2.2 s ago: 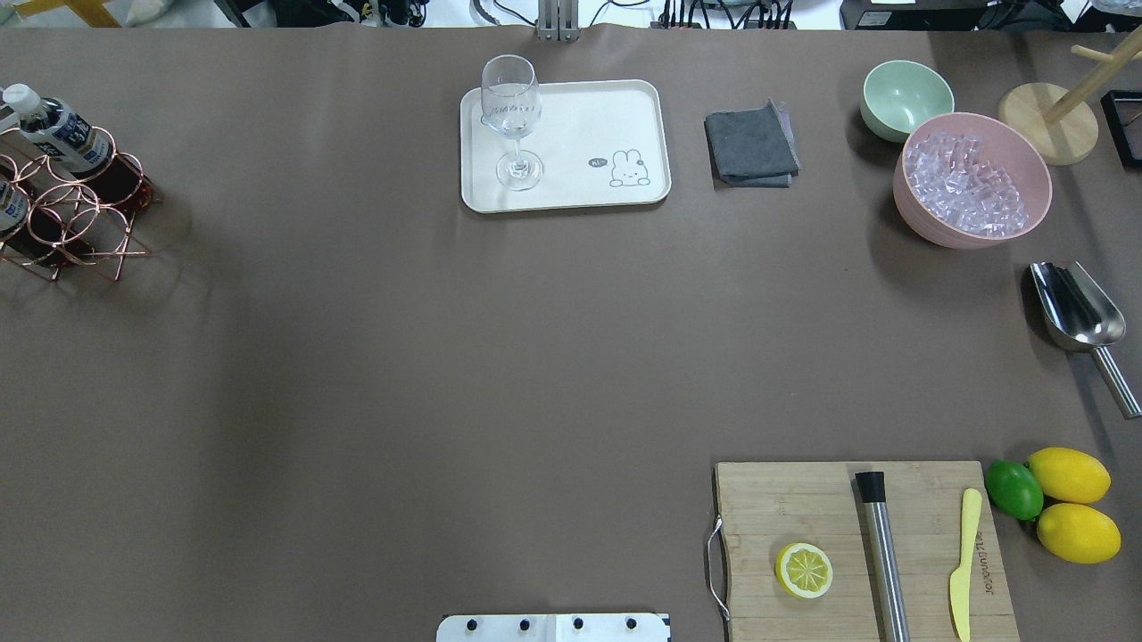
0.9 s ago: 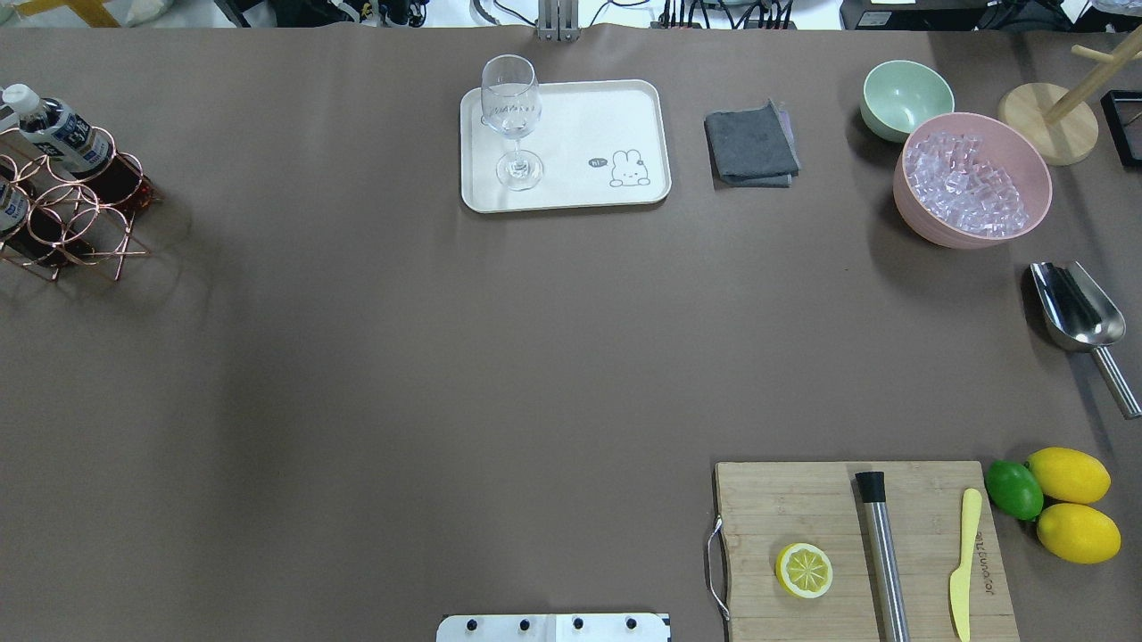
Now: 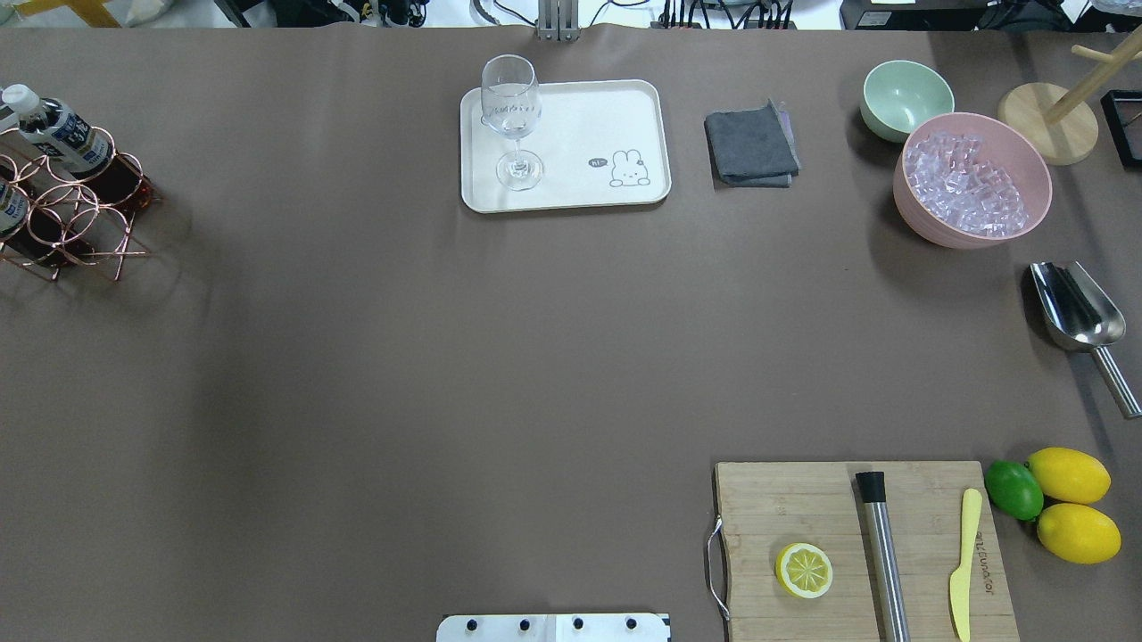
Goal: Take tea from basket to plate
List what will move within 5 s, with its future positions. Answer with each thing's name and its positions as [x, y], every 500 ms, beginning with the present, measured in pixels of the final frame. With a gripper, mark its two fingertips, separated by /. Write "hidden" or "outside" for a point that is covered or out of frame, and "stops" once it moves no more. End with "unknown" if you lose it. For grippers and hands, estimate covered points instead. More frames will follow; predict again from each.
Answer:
copper wire basket: [48, 196] [48, 196] [48, 196] [48, 196] [53, 192] [60, 182] [72, 165] [84, 148] [178, 173] [260, 207] [364, 228]
tea bottle with white cap: [80, 148] [80, 148] [80, 148] [80, 148] [85, 145] [94, 135] [110, 115] [126, 95] [242, 127] [334, 166] [441, 175]
tea bottle with white cap: [18, 216] [18, 216] [18, 216] [18, 216] [19, 214] [24, 203] [35, 181] [46, 159] [149, 180] [239, 214] [357, 241]
tea bottle with white cap: hidden hidden hidden hidden hidden hidden hidden [5, 103] [107, 111] [200, 139] [293, 168]
robot's left gripper: outside outside outside outside outside outside outside outside [68, 44]/[78, 27] [184, 90]/[193, 72] [284, 113]/[290, 93]

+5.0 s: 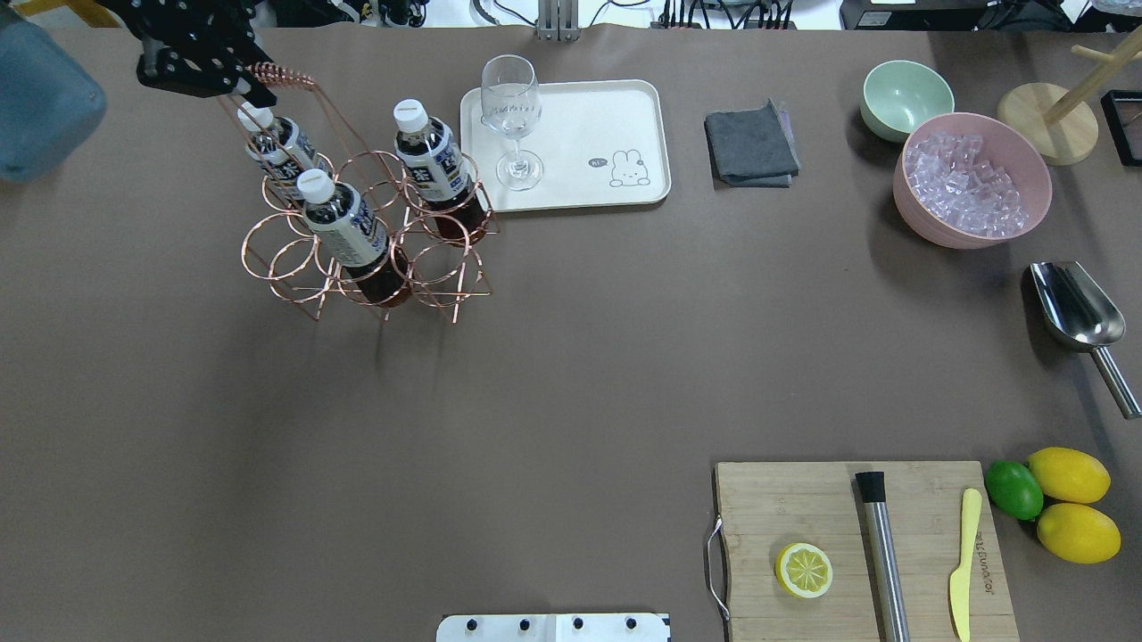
copper wire basket: [364, 228] [422, 270] [467, 294] [511, 318] [554, 341] [568, 353] stops
tea bottle with white cap: [441, 175] [499, 209] [542, 234] [584, 258] [626, 282] [637, 293] stops
tea bottle with white cap: [357, 241] [420, 277] [466, 304] [511, 330] [556, 355] [568, 369] stops
tea bottle with white cap: [293, 168] [344, 211] [388, 237] [431, 261] [474, 286] [486, 298] stops
robot's left gripper: [284, 113]/[290, 93] [392, 149]/[394, 127] [483, 190]/[483, 168] [548, 242]/[547, 219] [562, 265]/[560, 243] [564, 278]/[563, 256] stops
robot's right gripper: outside [1046, 235]/[1078, 198] [942, 219]/[979, 179] [918, 207]/[951, 165] [887, 216]/[917, 171] [825, 192]/[856, 148] [766, 176]/[801, 134] [703, 213]/[737, 172] [655, 236]/[692, 193] [642, 239]/[681, 191] [631, 260]/[671, 207]

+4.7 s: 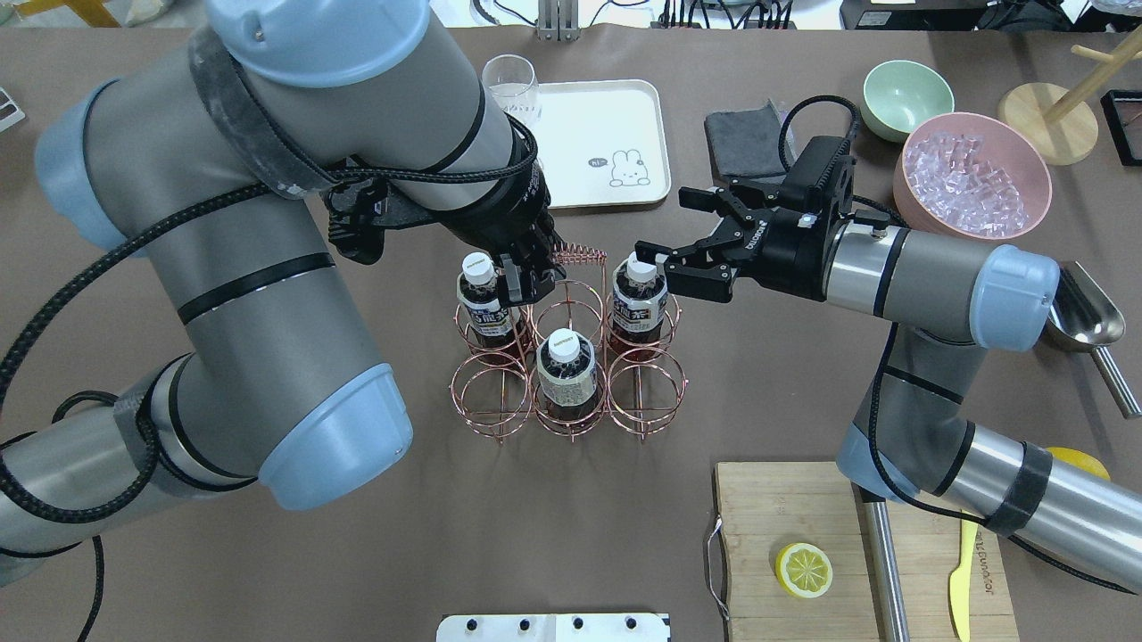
tea bottle with white cap: [567, 376] [566, 378] [565, 379] [564, 380] [564, 380] [564, 380] [561, 382] [555, 385] stops
robot's right gripper: [639, 246]/[679, 196] [625, 267]/[665, 213] [621, 282]/[660, 227] [621, 283]/[660, 229] [620, 284]/[654, 236] [622, 278]/[651, 238] [627, 266]/[642, 245] [629, 265]/[644, 244] [632, 265]/[647, 243] [637, 264]/[652, 242] [648, 260]/[663, 236]

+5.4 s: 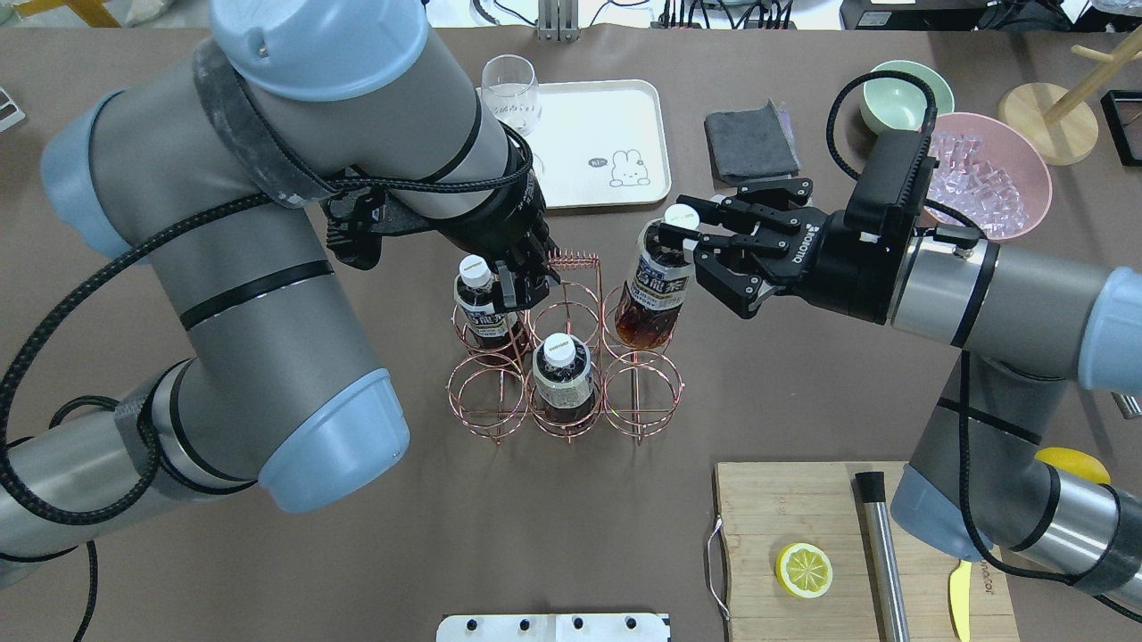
copper wire basket: [564, 360] [564, 360] [561, 355] [552, 325] [479, 277] [385, 225] [292, 176] [213, 203] [133, 229] [61, 254] [57, 232]
tea bottle with white cap: [658, 280] [697, 231] [784, 164] [761, 109] [719, 91] [671, 85] [626, 79] [623, 92] [620, 106] stops
tea bottle with white cap: [562, 380] [562, 380] [561, 375] [549, 344] [471, 294] [371, 237] [272, 185] [181, 207] [90, 229] [22, 264] [19, 248]
tea bottle with white cap: [485, 305] [485, 305] [483, 301] [473, 278] [408, 223] [325, 158] [243, 97] [177, 114] [112, 131] [40, 169] [23, 160]
robot's left gripper: [554, 288]/[554, 266] [554, 288]/[554, 267] [552, 286]/[552, 264] [528, 242]/[528, 220] [479, 176]/[480, 153] [369, 101]/[375, 78] [207, 61]/[218, 40] [50, 68]/[69, 52] outside outside outside
robot's right gripper: [663, 229]/[679, 205] [707, 174]/[725, 150] [801, 112]/[818, 90] [780, 55]/[798, 35] outside outside [625, 11]/outside [612, 45]/[632, 33] [612, 54]/[632, 43] [604, 57]/[637, 38] [596, 65]/[651, 32]

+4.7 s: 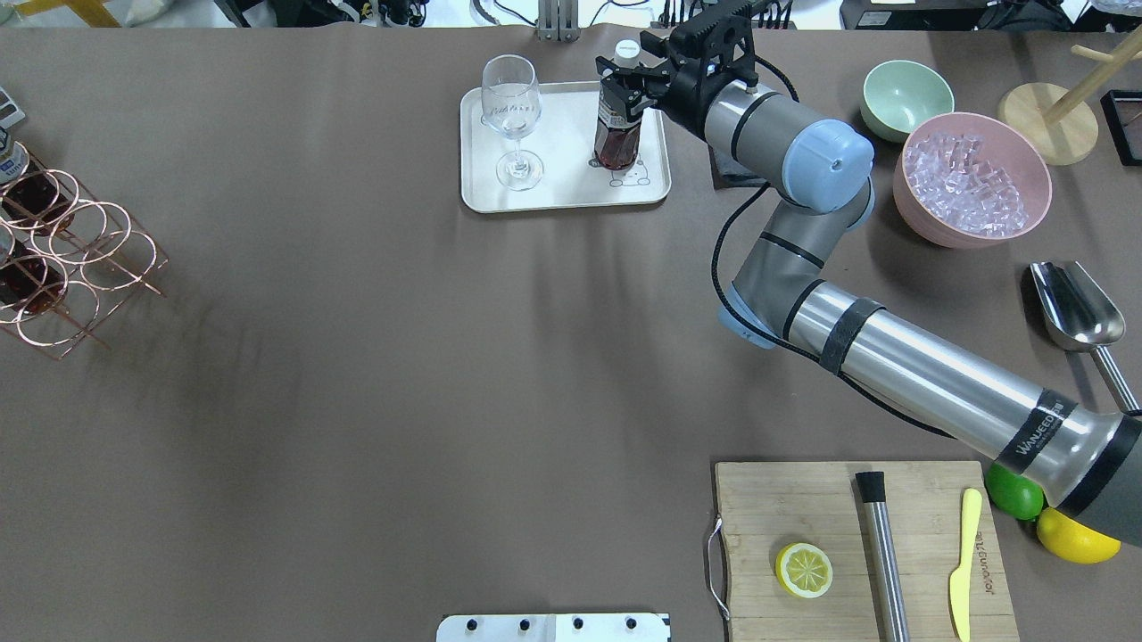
copper wire basket: [43, 248] [69, 218] [46, 201] [18, 186] [27, 176] [48, 168] [68, 160] [69, 162] [73, 162] stops
tea bottle with white cap: [5, 268] [30, 231] [18, 215] [4, 200] [9, 189] [20, 180] [30, 171] [30, 171] [34, 168] stops
tea bottle with white cap: [14, 175] [31, 148] hidden hidden hidden hidden [12, 119] stops
robot's right gripper: [598, 64]/[648, 35] [594, 61]/[649, 27] [648, 21]/outside [827, 72]/[896, 42] [1001, 170]/[1068, 156] outside outside outside stops

